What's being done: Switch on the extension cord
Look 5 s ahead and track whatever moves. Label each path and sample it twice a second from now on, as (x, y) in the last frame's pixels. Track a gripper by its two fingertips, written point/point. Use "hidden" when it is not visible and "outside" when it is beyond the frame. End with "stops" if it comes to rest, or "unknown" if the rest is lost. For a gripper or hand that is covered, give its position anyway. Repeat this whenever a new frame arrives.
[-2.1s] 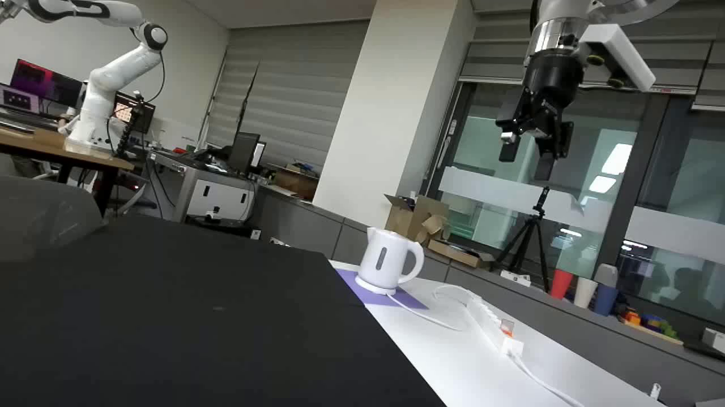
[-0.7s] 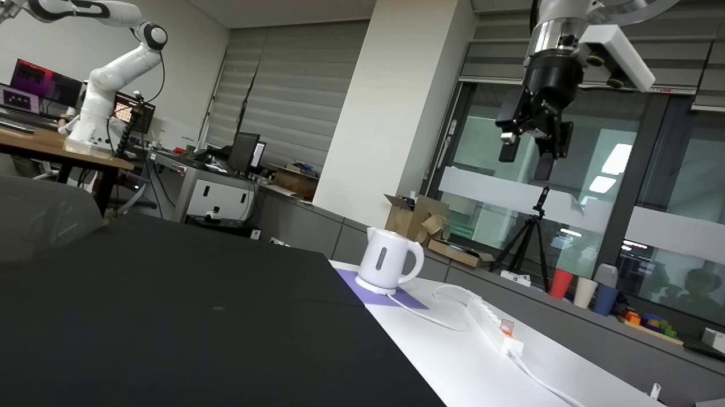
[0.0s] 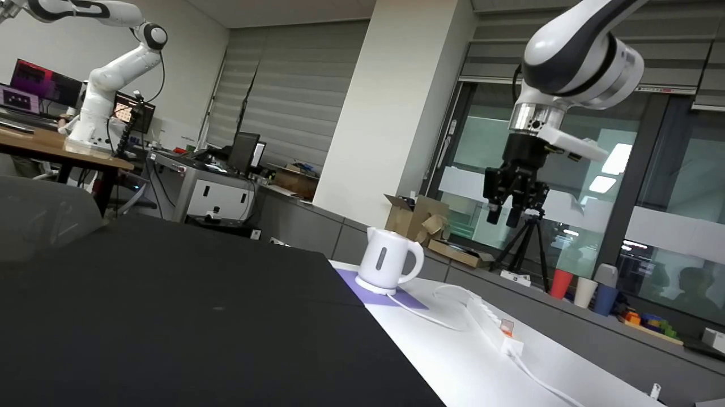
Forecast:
gripper: (511, 224)/(492, 221) (505, 249)/(504, 248) (528, 268)/(528, 268) (540, 284)/(540, 284) (540, 284)/(539, 284) (529, 295)/(529, 295) (516, 309)/(516, 309) (513, 321)/(513, 321) (516, 326)/(516, 326) (522, 331)/(522, 331) (521, 332)/(521, 332)

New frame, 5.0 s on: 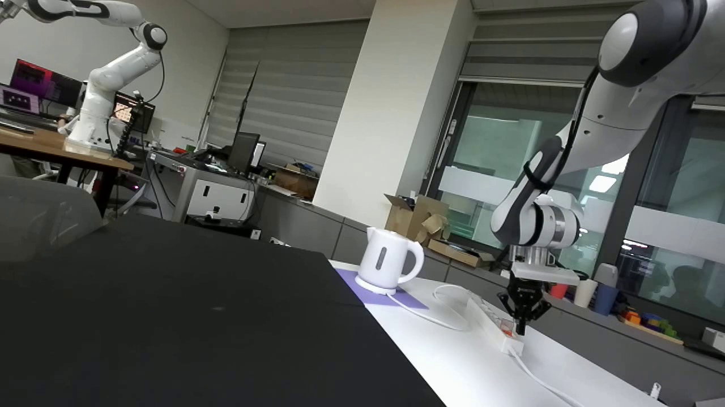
gripper: (521, 332)/(521, 332) (516, 335)/(516, 334) (513, 334)/(513, 334) (510, 333)/(510, 333) (511, 334)/(510, 333) (518, 337)/(517, 336) (521, 338)/(520, 338) (521, 338)/(520, 337) (512, 327)/(512, 327) (512, 291)/(511, 291) (527, 281)/(525, 281)

